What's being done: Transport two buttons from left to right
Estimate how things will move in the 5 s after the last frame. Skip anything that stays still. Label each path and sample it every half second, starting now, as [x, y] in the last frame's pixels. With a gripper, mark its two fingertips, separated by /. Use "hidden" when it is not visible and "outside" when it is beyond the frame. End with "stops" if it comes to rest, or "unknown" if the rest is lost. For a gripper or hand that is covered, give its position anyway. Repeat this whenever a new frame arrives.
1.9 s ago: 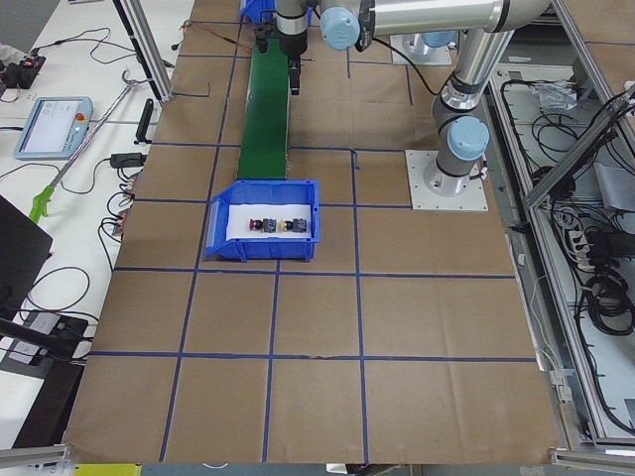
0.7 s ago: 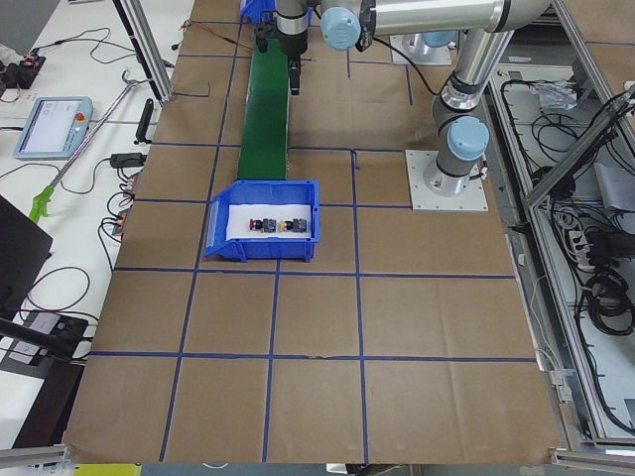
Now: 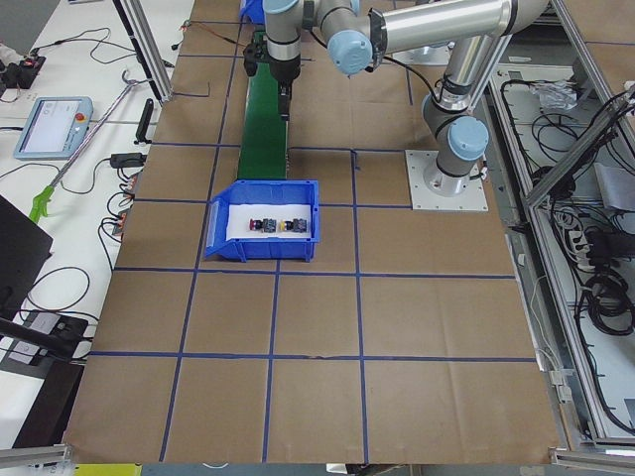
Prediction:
yellow push button: [294, 225] [294, 225] [294, 225] [294, 225] [294, 225] [294, 225] [293, 226] [291, 224] [282, 208] [269, 180] [254, 145]
robot's left gripper: [286, 122]/[288, 99] [290, 166]/[294, 140] [294, 199]/[297, 172] [293, 220]/[296, 195] [295, 231]/[298, 207] [294, 237]/[297, 213] [294, 236]/[296, 216] [292, 231]/[293, 221] [284, 216]/[285, 205] [267, 185]/[270, 173] [254, 152]/[258, 142]

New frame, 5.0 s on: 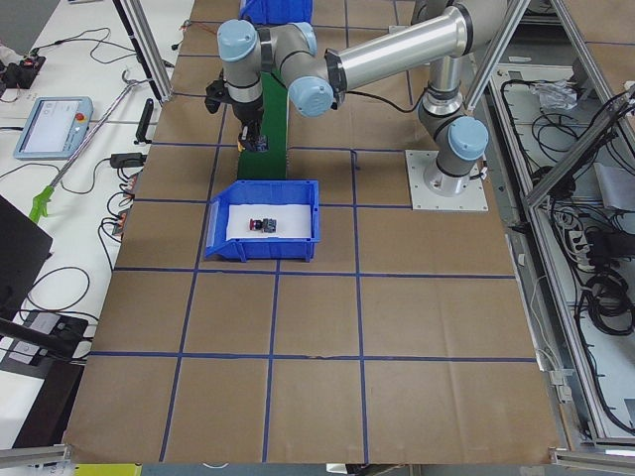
yellow push button: [253, 144] [256, 144] [260, 145] [263, 144] [265, 143] [266, 139] [266, 135] [266, 130] [267, 125] hidden hidden
robot's left gripper: [254, 151]/[257, 141] [250, 139]/[253, 130] [260, 148]/[262, 140] [266, 152]/[269, 144] [257, 152]/[264, 132] [251, 127]/[258, 107] [249, 121]/[256, 99] [247, 152]/[254, 127] [252, 186]/[259, 159] [254, 206]/[261, 180] [260, 222]/[266, 197]

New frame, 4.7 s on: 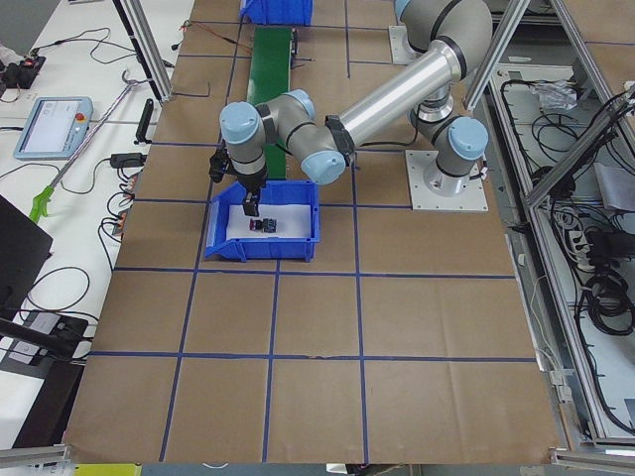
yellow push button: hidden hidden hidden [268, 107] [268, 103] [269, 99] [269, 95] [270, 91] [270, 86] hidden hidden
red push button: [263, 225] [263, 225] [263, 225] [263, 225] [260, 221] [255, 214] [252, 191] [250, 166] [248, 140] [255, 144] [262, 149]
robot's left gripper: [256, 214]/[263, 188] [264, 227]/[270, 202] [265, 235]/[270, 211] [261, 236]/[266, 214] [260, 231]/[263, 220] [254, 223]/[256, 211] [250, 204]/[253, 192] [246, 180]/[248, 169] [249, 147]/[250, 136] [257, 138]/[257, 128] [264, 154]/[264, 144]

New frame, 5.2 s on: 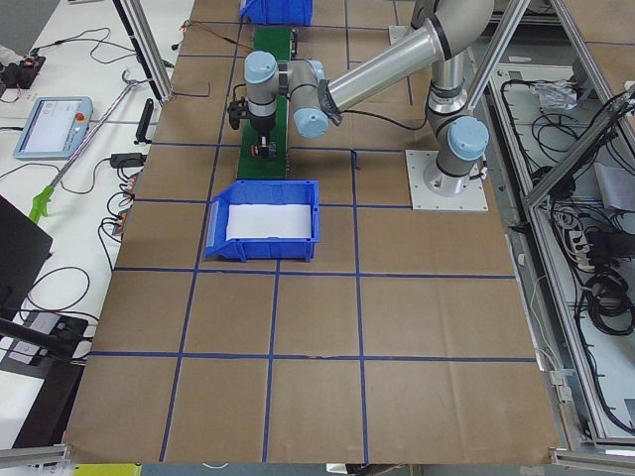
yellow push button: hidden hidden hidden hidden hidden [272, 59] [272, 55] [272, 51] [272, 48] [273, 46] hidden
red push button: [264, 151] [264, 150] [265, 150] [265, 148] [265, 143] [266, 138] [266, 133] [267, 128] [268, 123] [268, 119] [269, 114]
robot's left gripper: [266, 156]/[265, 147] [267, 160]/[267, 151] [262, 160]/[262, 142] [261, 139]/[262, 118] [276, 108]/[277, 87] [289, 95]/[290, 74] [291, 92]/[293, 72] stops
robot's right gripper: outside [304, 1]/outside [297, 7]/outside [289, 14]/[291, 1] [276, 25]/[279, 13] [268, 35]/[272, 25] [270, 37]/[274, 27] [273, 41]/[276, 30] [274, 46]/[277, 35] [275, 51]/[278, 41] [274, 42]/[275, 36]

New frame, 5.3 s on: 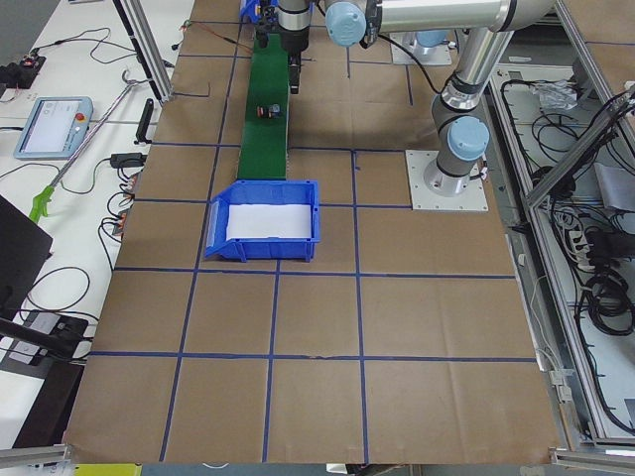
red push button: [269, 111] [269, 107] [269, 102] [269, 98] [270, 94] [270, 91] [270, 87] [271, 82] [271, 78] [271, 74] [271, 71]
robot's right gripper: [268, 15]/[270, 10] outside outside outside outside [292, 2]/outside outside outside outside outside outside

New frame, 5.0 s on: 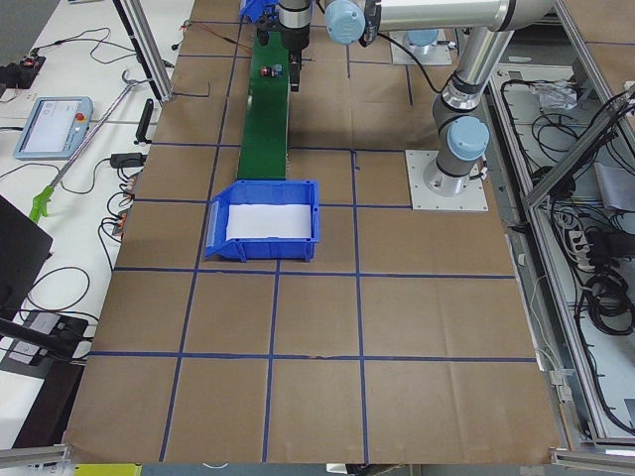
red push button: [271, 70] [272, 67] [272, 64] [272, 60] [273, 57] [273, 54] [273, 50] [273, 46] [273, 44] hidden hidden
robot's right gripper: outside outside outside [277, 9]/[283, 0] [270, 29]/[273, 19] [275, 43]/[278, 32] [279, 48]/[282, 37] [280, 52]/[283, 42] [280, 48]/[281, 42] [272, 13]/[274, 7] outside

